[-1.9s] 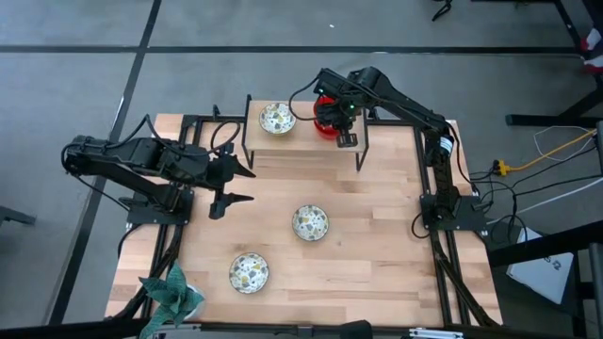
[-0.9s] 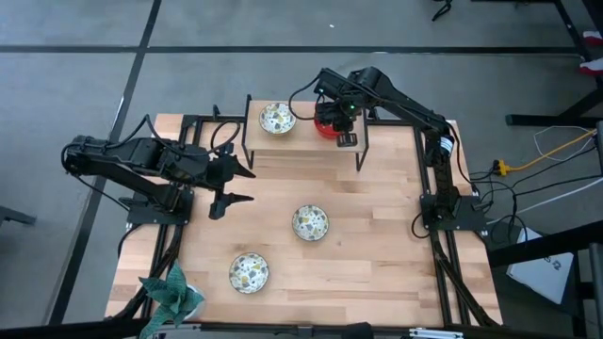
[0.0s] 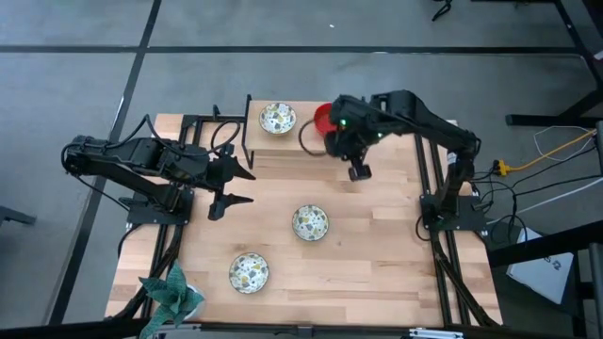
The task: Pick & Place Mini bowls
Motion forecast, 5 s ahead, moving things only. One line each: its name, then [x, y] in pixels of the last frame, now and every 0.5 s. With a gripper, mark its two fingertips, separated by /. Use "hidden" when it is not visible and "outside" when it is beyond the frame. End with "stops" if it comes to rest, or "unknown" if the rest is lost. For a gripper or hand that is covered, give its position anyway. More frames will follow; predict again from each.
robot's left gripper: [256, 180]/[254, 200] [260, 184]/[258, 204] [270, 199]/[265, 219] [279, 206]/[273, 225] [285, 212]/[277, 230] [289, 210]/[282, 228] [290, 210]/[283, 228] [294, 210]/[286, 228] [293, 210]/[286, 228] [297, 210]/[290, 227] [301, 226]/[292, 242]
robot's right gripper: [333, 153]/[333, 153] [337, 184]/[337, 184] [343, 213]/[343, 212] [344, 214]/[344, 214] [344, 213]/[344, 213] [360, 194]/[360, 194] [376, 185]/[376, 185] [381, 182]/[381, 182] [385, 177]/[385, 177] [385, 186]/[385, 185] [383, 191]/[383, 190]

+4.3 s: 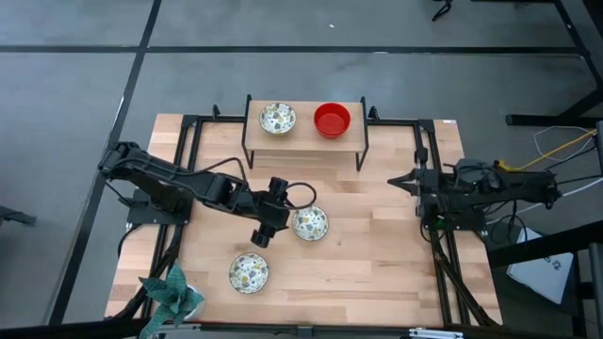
patterned mini bowl: [310, 222] [310, 222] [310, 222] [310, 222] [310, 222] [310, 222] [310, 222] [309, 221] [308, 217] [310, 211] [312, 204]
robot's left gripper: [295, 208]/[289, 226] [298, 218]/[290, 235] [305, 226]/[296, 241] [304, 227]/[295, 241] [304, 224]/[295, 238] [303, 225]/[297, 234] [302, 226]/[297, 234] [299, 229]/[296, 233] [298, 232]/[298, 232] [301, 229]/[301, 229] [301, 221]/[301, 222]

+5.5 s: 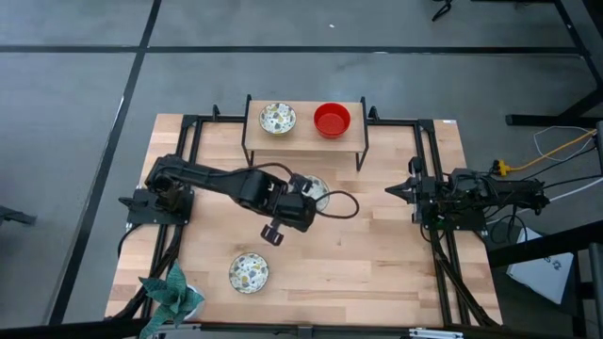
patterned mini bowl: [310, 194] [308, 188] [300, 167] [289, 137] [279, 111] stops
robot's left gripper: [299, 212]/[299, 212] [298, 206]/[298, 206] [290, 195]/[290, 195] [285, 159]/[285, 159] [278, 128]/[278, 129] [280, 127]/[280, 127] [281, 126]/[281, 126] [280, 127]/[280, 127] stops
robot's right gripper: [383, 191]/[383, 191] [384, 194]/[384, 194] [379, 196]/[379, 196] [377, 201]/[377, 201] stops

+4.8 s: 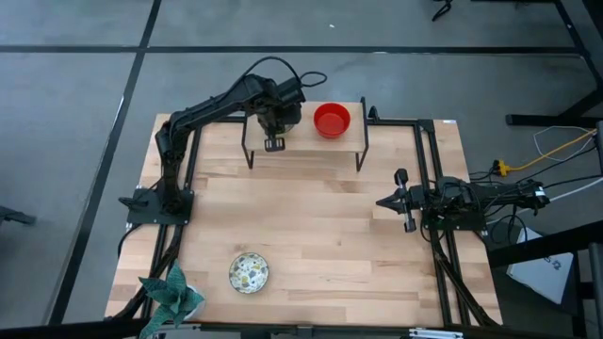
patterned mini bowl: [279, 113] [279, 113] [279, 113] [278, 106] [262, 94] [250, 86] [261, 90] [275, 99] [273, 97] [275, 108] [275, 113]
robot's left gripper: [279, 130]/[279, 130] [279, 130]/[279, 131] [281, 130]/[281, 130] [280, 129]/[280, 130] [267, 114]/[267, 114] [249, 100]/[249, 100] [265, 109]/[265, 109] [279, 115]/[279, 115] [277, 113]/[277, 114] [277, 122]/[277, 122] [277, 130]/[277, 131]

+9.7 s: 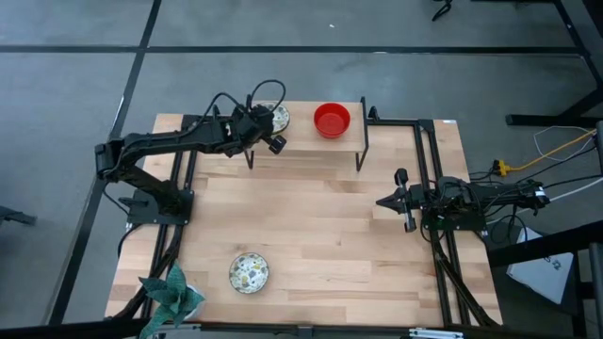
robot's left gripper: [272, 121]/[272, 121] [264, 121]/[264, 121] [258, 105]/[258, 105] [272, 108]/[272, 108] [262, 109]/[262, 109] [260, 114]/[260, 114] [257, 111]/[257, 111] [257, 110]/[257, 110] [258, 109]/[258, 109] [256, 113]/[256, 113] [260, 114]/[260, 114]

